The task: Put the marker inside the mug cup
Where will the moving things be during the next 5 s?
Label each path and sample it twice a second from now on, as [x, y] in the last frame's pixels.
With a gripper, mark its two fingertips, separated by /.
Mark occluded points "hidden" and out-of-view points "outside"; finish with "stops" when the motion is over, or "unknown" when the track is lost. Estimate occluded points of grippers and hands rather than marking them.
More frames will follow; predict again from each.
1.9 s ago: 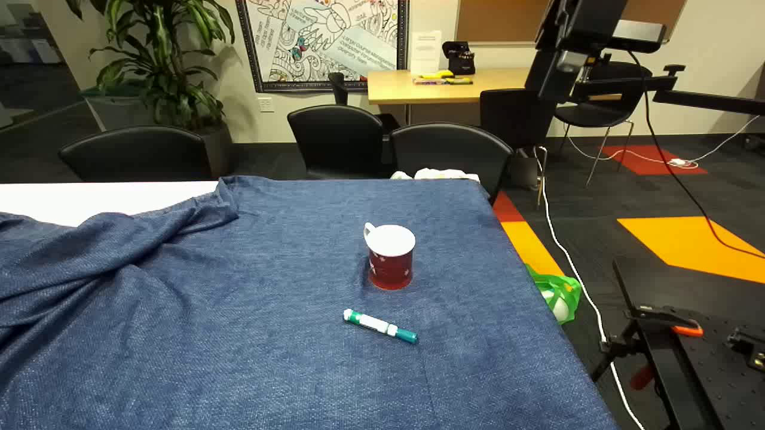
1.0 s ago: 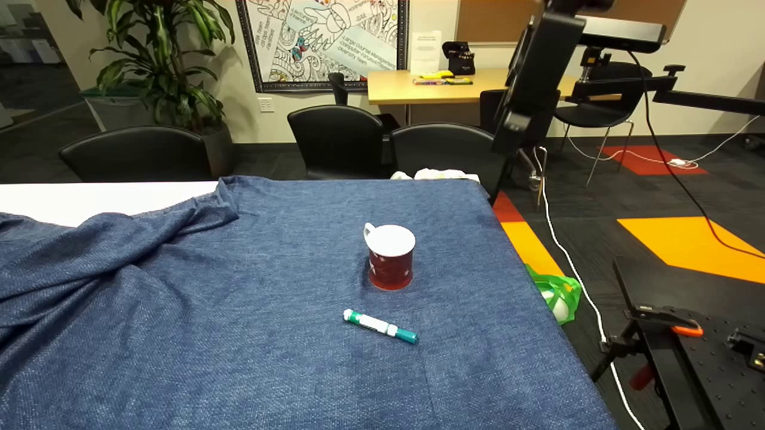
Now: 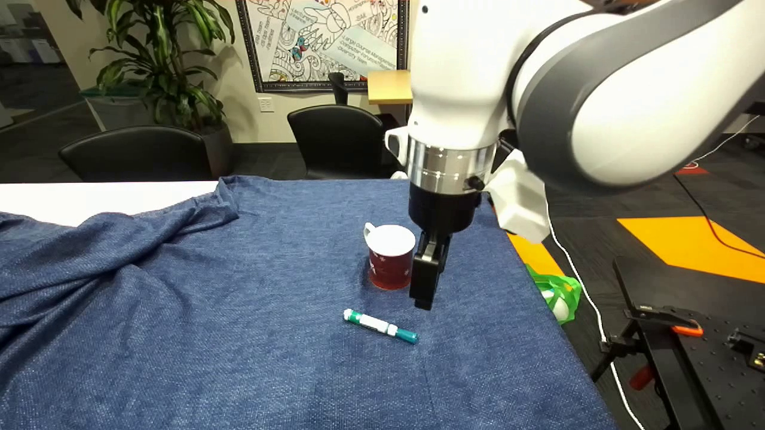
green and white marker: [380, 326] [380, 326] [380, 326] [380, 326] [380, 326] [380, 326] [386, 329] [398, 323] [420, 305] [440, 288] [443, 278]
gripper: [435, 258]/[423, 303] [414, 285]/[401, 330] [404, 291]/[391, 336] [394, 295]/[379, 338] [378, 300]/[362, 341] [367, 314]/[358, 337] [363, 322]/[359, 332] [375, 320]/[371, 330] [390, 307]/[387, 318] [411, 279]/[408, 289] [417, 272]/[414, 283]

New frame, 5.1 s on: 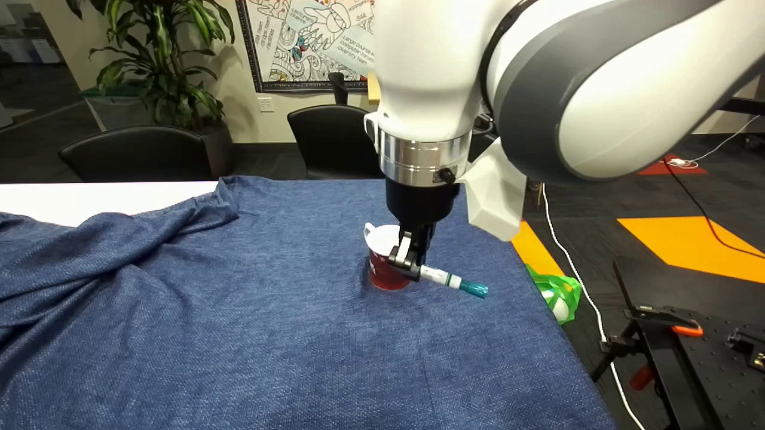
green and white marker: [443, 277] [425, 243] [409, 226] hidden hidden hidden hidden hidden hidden hidden hidden
gripper: [416, 267]/[411, 277] [407, 226]/[400, 235] [406, 202]/[397, 209] [419, 186]/[409, 190] [428, 190]/[417, 191] [421, 190]/[411, 191] [410, 178]/[400, 178] [402, 185]/[392, 186] [404, 190]/[387, 191] [415, 190]/[372, 194] [420, 162]/[371, 163]

